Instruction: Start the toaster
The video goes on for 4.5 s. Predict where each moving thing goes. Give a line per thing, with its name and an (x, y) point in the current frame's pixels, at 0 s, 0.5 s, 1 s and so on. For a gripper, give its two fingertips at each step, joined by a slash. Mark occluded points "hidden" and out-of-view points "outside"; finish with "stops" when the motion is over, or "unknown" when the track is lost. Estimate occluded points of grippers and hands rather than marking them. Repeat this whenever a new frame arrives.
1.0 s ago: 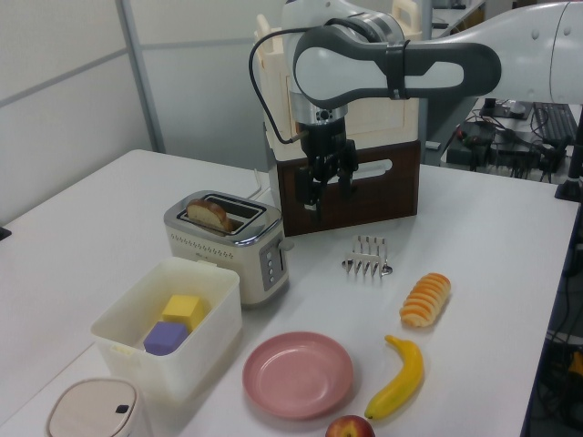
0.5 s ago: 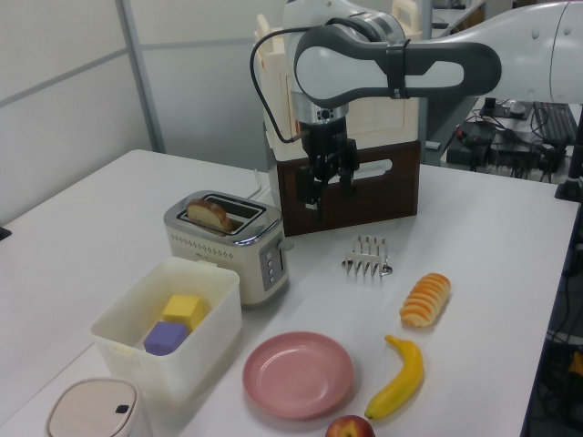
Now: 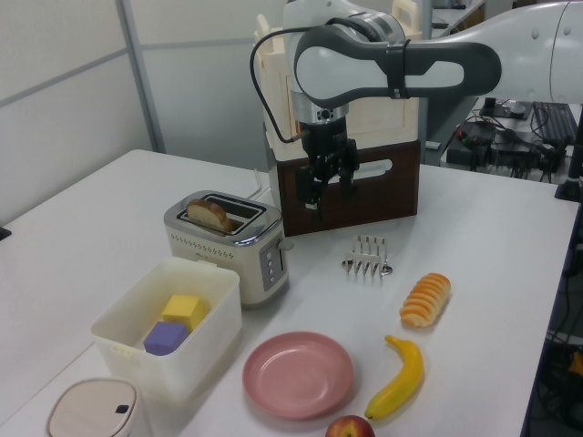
toaster lever: (286, 245) (286, 245) (286, 245) (286, 245) (286, 245) (287, 249) (288, 262) (288, 262) (286, 245) (286, 245)
slice of bread: (210, 218) (210, 218) (210, 218) (210, 218) (210, 218) (210, 220) (214, 227) (214, 229) (207, 217) (207, 217)
gripper: (346, 197)/(318, 218) (340, 200)/(316, 220) (322, 212)/(320, 213) (314, 212)/(314, 212) (302, 226)/(302, 227) (294, 245)/(294, 245) (295, 258)/(295, 258) (297, 258)/(297, 258) (326, 226)/(326, 227) (332, 219)/(318, 237)

